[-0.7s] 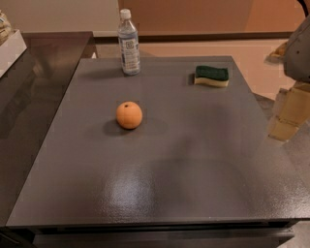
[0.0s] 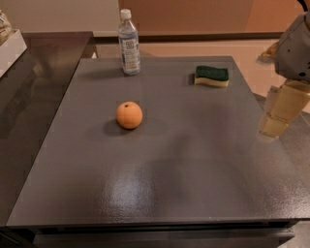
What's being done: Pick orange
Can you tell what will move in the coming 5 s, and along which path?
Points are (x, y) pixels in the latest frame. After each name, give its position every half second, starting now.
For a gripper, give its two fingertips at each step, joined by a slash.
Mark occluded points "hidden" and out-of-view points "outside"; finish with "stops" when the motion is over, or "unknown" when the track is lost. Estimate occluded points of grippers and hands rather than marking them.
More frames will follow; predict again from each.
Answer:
orange: (129, 115) (129, 115) (129, 115) (129, 115) (129, 115) (129, 115) (129, 115) (129, 114) (128, 109) (128, 95) (127, 67)
robot gripper: (266, 138)/(262, 60) (233, 137)/(228, 66) (201, 137)/(194, 73) (178, 134)/(173, 73) (160, 133)/(156, 76) (145, 133)/(141, 79) (137, 133)/(133, 86) (133, 131)/(130, 93) (130, 122)/(128, 98) (131, 109)/(129, 83) (131, 83)/(128, 54)

